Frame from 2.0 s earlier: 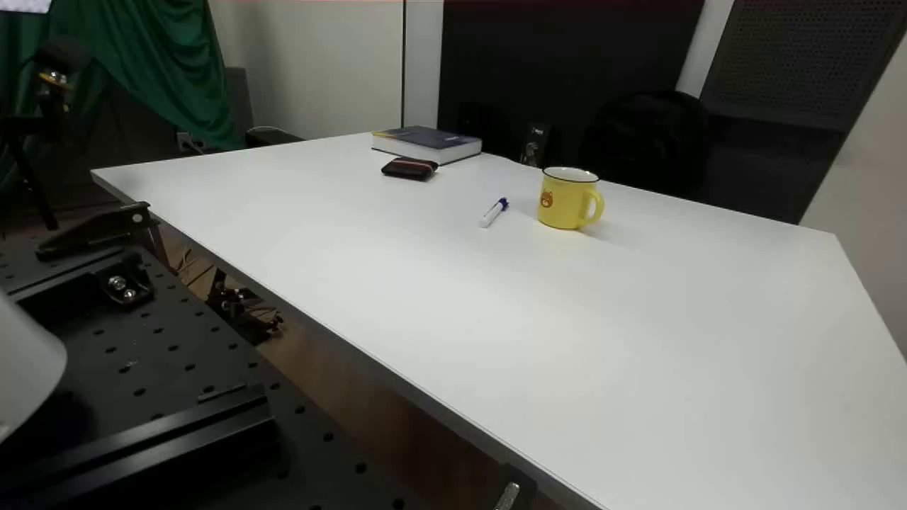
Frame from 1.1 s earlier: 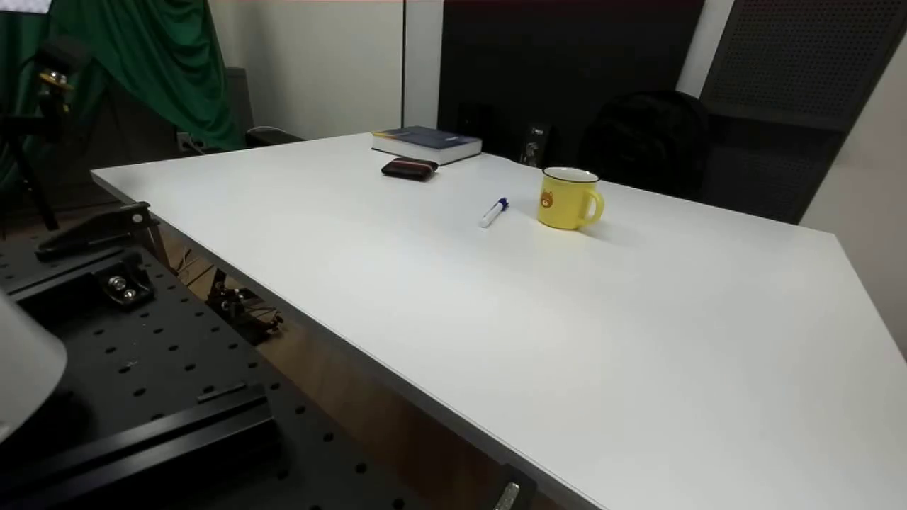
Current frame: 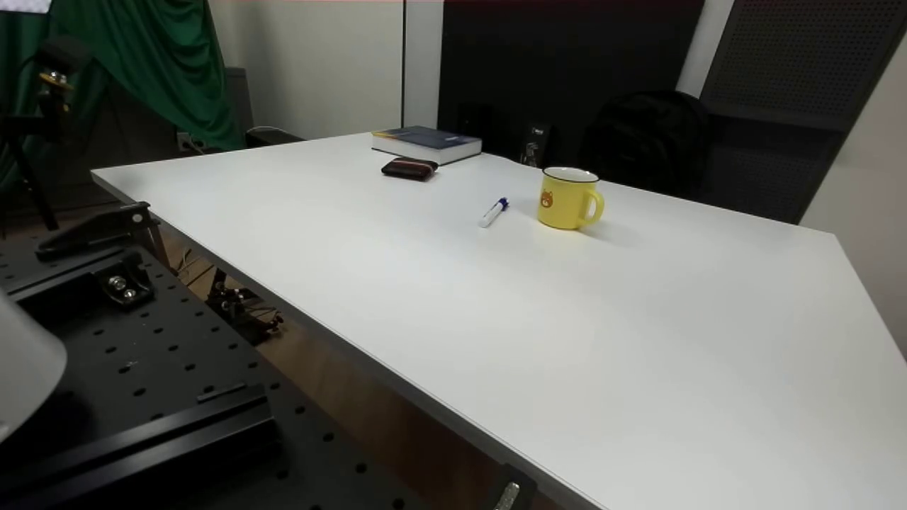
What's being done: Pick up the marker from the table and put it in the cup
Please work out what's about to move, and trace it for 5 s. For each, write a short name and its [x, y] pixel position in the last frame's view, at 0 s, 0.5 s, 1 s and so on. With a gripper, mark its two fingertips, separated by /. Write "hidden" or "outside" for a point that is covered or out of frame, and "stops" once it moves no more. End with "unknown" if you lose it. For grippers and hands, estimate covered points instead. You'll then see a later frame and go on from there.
gripper: outside outside outside outside outside [590, 29]/[529, 29] [565, 60]/[509, 56] [549, 88]/[497, 82] [541, 100]/[490, 93] [540, 100]/[490, 93] [542, 108]/[492, 102]

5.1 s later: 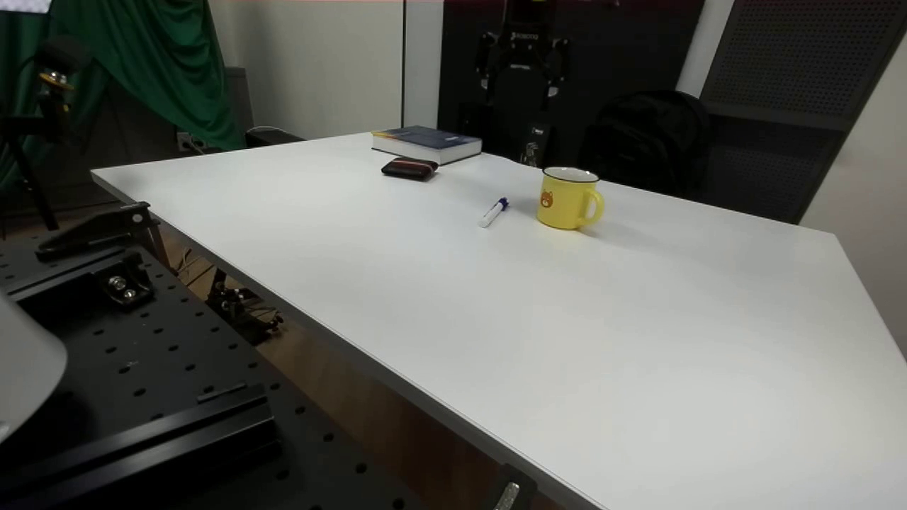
white marker with blue cap: [493, 213] [493, 213] [493, 213] [493, 213] [493, 213] [493, 213] [493, 213] [498, 197] [505, 176] [511, 154] [530, 106]
gripper: [542, 112]/[492, 106] [538, 150]/[491, 141] [528, 177]/[482, 168] [522, 196]/[476, 187] [517, 209]/[471, 199] [516, 216]/[469, 206] [513, 221]/[473, 213] [500, 223]/[484, 220] [501, 208]/[493, 206] [505, 160]/[496, 158] [521, 106]/[513, 104]

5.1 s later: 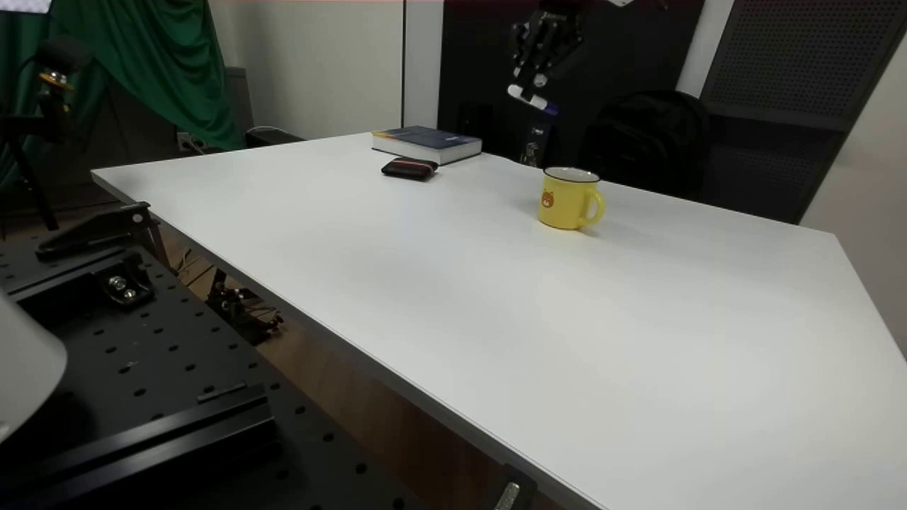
white marker with blue cap: [533, 99] [550, 68] [562, 69] [562, 92] [557, 117] [552, 133] [549, 146] [554, 151] [558, 164] [560, 184] [560, 186]
gripper: [525, 100]/[517, 98] [538, 62]/[532, 58] [548, 62]/[544, 57] [548, 89]/[545, 83] [542, 112]/[540, 106] [537, 129]/[535, 123] [533, 140]/[531, 135] [541, 147]/[539, 141] [547, 155]/[541, 136] [561, 160]/[545, 129] [582, 122]/[543, 101]

